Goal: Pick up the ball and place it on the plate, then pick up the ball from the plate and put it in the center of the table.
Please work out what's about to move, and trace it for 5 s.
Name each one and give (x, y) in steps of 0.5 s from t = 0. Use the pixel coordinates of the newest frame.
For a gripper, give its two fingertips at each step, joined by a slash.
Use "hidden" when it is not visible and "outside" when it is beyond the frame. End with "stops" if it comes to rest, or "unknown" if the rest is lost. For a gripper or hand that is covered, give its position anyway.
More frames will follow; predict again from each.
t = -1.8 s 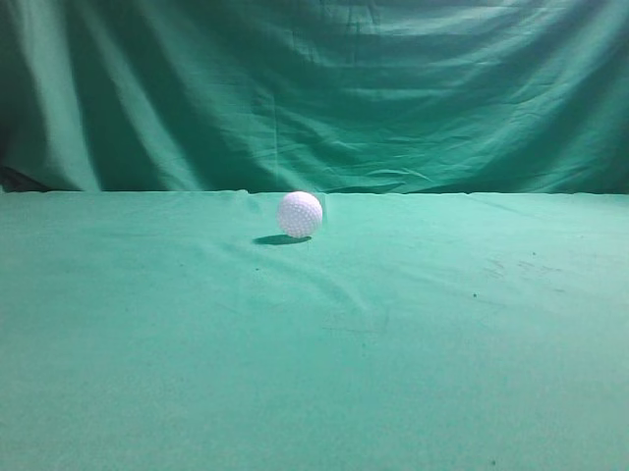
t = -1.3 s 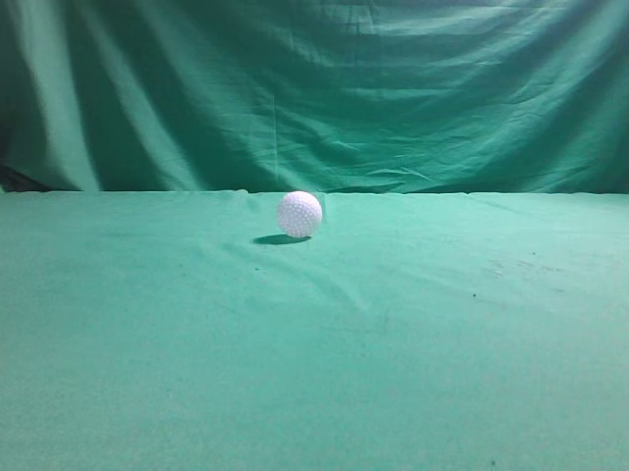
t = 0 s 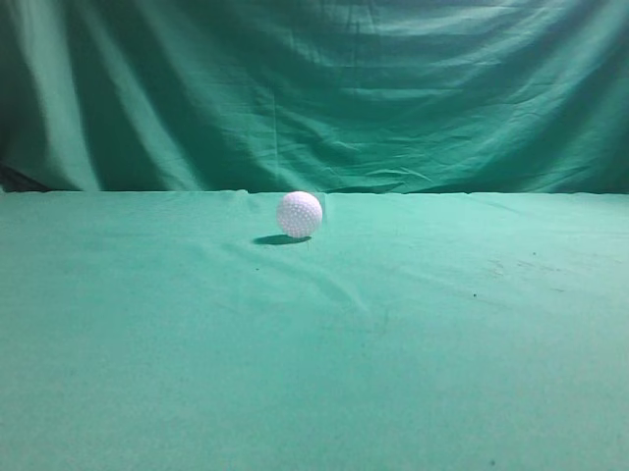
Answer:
white dimpled ball: (299, 214) (299, 214) (299, 214) (299, 214) (299, 214) (295, 213) (298, 147) (292, 42) hidden hidden hidden
left gripper: outside (139, 30)/(149, 25) (227, 104)/(239, 100) (264, 154)/(318, 148) (268, 216)/(332, 216) (274, 226)/(311, 229) (278, 166)/(312, 164) (271, 62)/(309, 51) outside outside outside

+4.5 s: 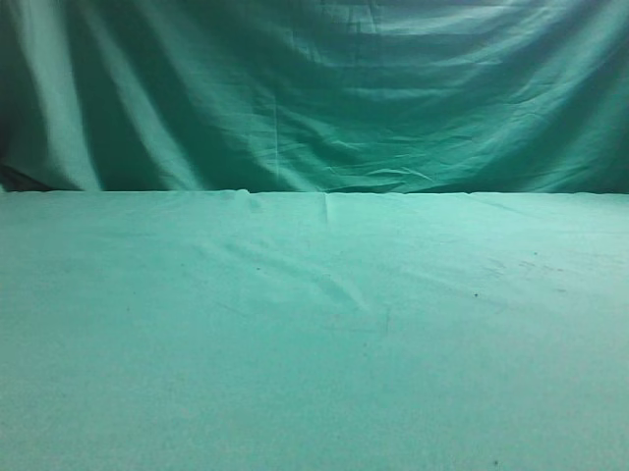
white dimpled ball: hidden hidden hidden hidden hidden hidden hidden hidden (162, 250) (296, 259) (412, 263)
right gripper: outside outside outside outside (622, 97)/(627, 99) (618, 100)/(627, 102) (617, 99)/(627, 101) outside outside (582, 80)/(623, 84) (478, 137)/(526, 141)

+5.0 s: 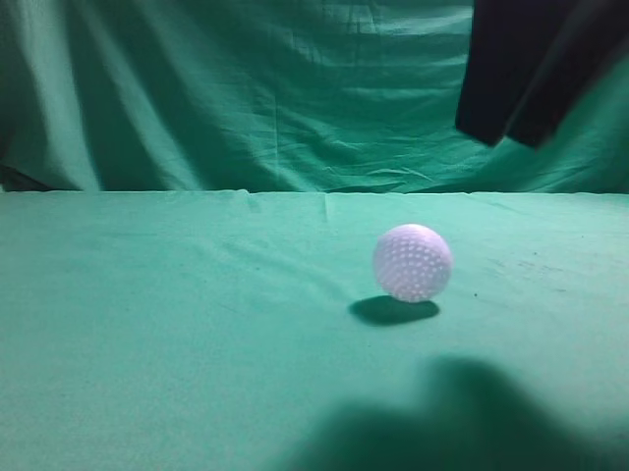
white dimpled ball: (412, 263) (453, 255) (469, 249) (473, 248) (471, 248) (444, 213) (353, 109) (336, 166) (322, 210) (313, 216) (313, 216)
right gripper: (478, 137)/(526, 141) (421, 226)/(536, 210) (406, 272)/(521, 236) (399, 283)/(512, 257) (425, 272)/(510, 257) (410, 233)/(471, 226) (324, 122)/(377, 123) (308, 181)/(360, 178) (294, 217)/(350, 209) (276, 159)/(356, 151) outside

